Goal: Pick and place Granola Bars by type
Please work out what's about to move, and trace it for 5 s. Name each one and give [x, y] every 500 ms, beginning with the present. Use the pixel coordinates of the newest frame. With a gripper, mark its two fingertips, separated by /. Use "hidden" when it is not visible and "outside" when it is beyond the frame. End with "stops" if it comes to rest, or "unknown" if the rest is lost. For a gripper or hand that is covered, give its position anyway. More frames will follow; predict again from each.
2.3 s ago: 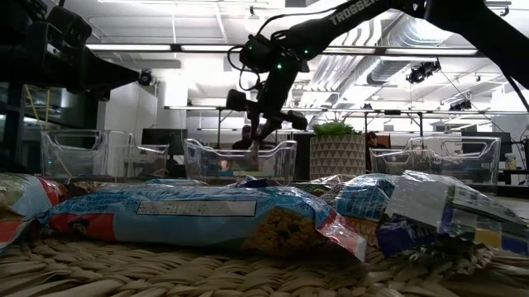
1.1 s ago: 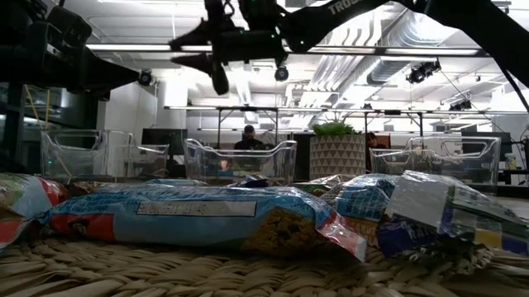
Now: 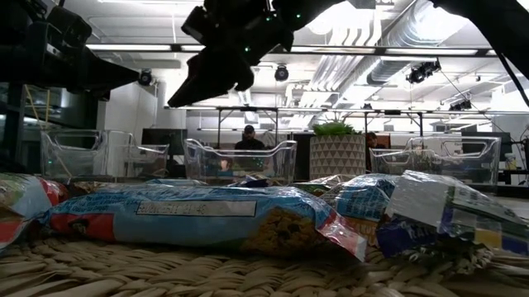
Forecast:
blue and purple granola bar: [175, 186] [175, 186] [175, 186] [175, 186] [175, 186] [179, 186] [181, 118] [177, 50] [169, 36] [160, 54] [151, 82]
robot's right gripper: [173, 105]/[170, 105] [176, 161]/[173, 156] [176, 175]/[171, 167] [175, 194]/[169, 184] [174, 198]/[174, 196] [175, 194]/[176, 193] [179, 124]/[179, 125] [161, 28]/[163, 30] [171, 9]/[173, 11] [160, 39]/[161, 41] [146, 85]/[147, 87]

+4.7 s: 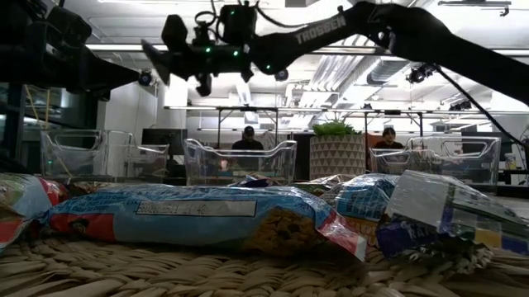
blue and purple granola bar: [156, 62] [148, 96] [149, 96] [143, 94] [167, 67] [199, 34] [224, 7] [224, 2] [219, 0] hidden hidden
robot's left gripper: [138, 78]/[138, 78] [138, 78]/[138, 78] [138, 78]/[138, 78] [138, 78]/[138, 78] [138, 78]/[138, 78] [138, 78]/[138, 78] [140, 79]/[140, 79] [141, 51]/[141, 51] [134, 14]/[130, 6] outside outside
robot's right gripper: [155, 57]/[156, 59] [144, 92]/[145, 94] [147, 89]/[149, 91] [139, 87]/[140, 88] [145, 62]/[146, 64] [182, 28]/[183, 29] outside/[209, 0] outside outside outside outside

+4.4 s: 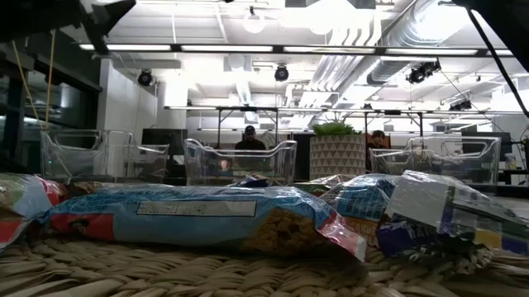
blue and purple granola bar: hidden hidden hidden hidden hidden hidden hidden [188, 0] [149, 45] [109, 59] [96, 86]
robot's left gripper: outside outside outside outside outside outside outside outside [149, 27]/[151, 25] [117, 47]/[120, 46] [100, 78]/[104, 78]
robot's right gripper: outside outside outside outside outside outside outside [211, 38]/[222, 49] [237, 53]/[243, 59] [235, 38]/[241, 46] [232, 4]/[239, 17]

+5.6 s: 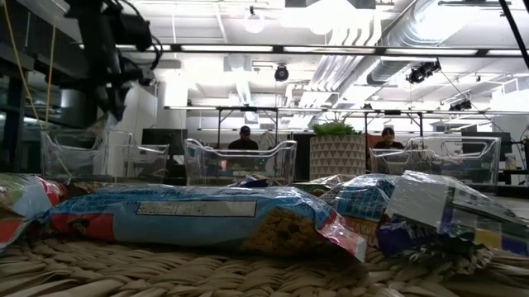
blue and purple granola bar: [104, 122] [110, 145] [110, 164] [107, 173] [105, 179] stops
robot's left gripper: [114, 120]/[118, 119] [124, 143]/[128, 143] [124, 160]/[128, 160] [112, 169]/[116, 169] [106, 171]/[123, 168] [132, 146]/[144, 141] [157, 89]/[163, 78] [152, 39]/[152, 24] [142, 25]/[142, 8] [137, 18]/outside [138, 18]/[137, 1]

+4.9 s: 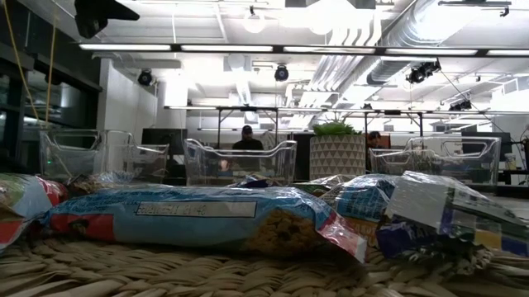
robot's left gripper: [138, 18]/[137, 1] [139, 19]/[138, 2] [141, 22]/[142, 6] [142, 24]/[144, 9] [145, 28]/[147, 14] [148, 27]/[150, 12] [147, 27]/[148, 11] [149, 42]/[145, 26] [150, 96]/[136, 82] [134, 131]/[103, 122] [142, 99]/[105, 87]
robot's right gripper: outside [432, 16]/[429, 27] [417, 41]/[414, 51] [416, 81]/[413, 89] [425, 102]/[420, 107] [425, 126]/[425, 127] [422, 127]/[421, 128] stops

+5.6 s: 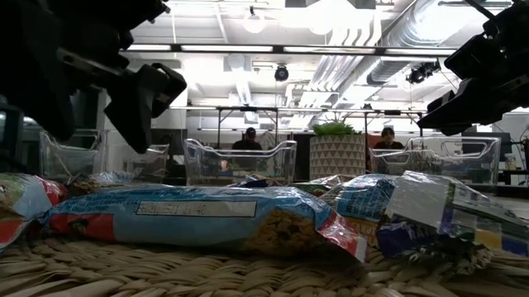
blue and purple granola bar: [169, 196] [169, 196] [169, 197] [169, 197] [169, 198] [173, 194] [189, 181] [211, 167] hidden hidden hidden
robot's left gripper: [143, 146]/[75, 133] [153, 152]/[86, 144] [172, 180]/[114, 183] [161, 206]/[99, 213] [162, 206]/[105, 213] [151, 208]/[123, 211] [148, 206]/[137, 207] [210, 127]/[202, 127] outside outside outside

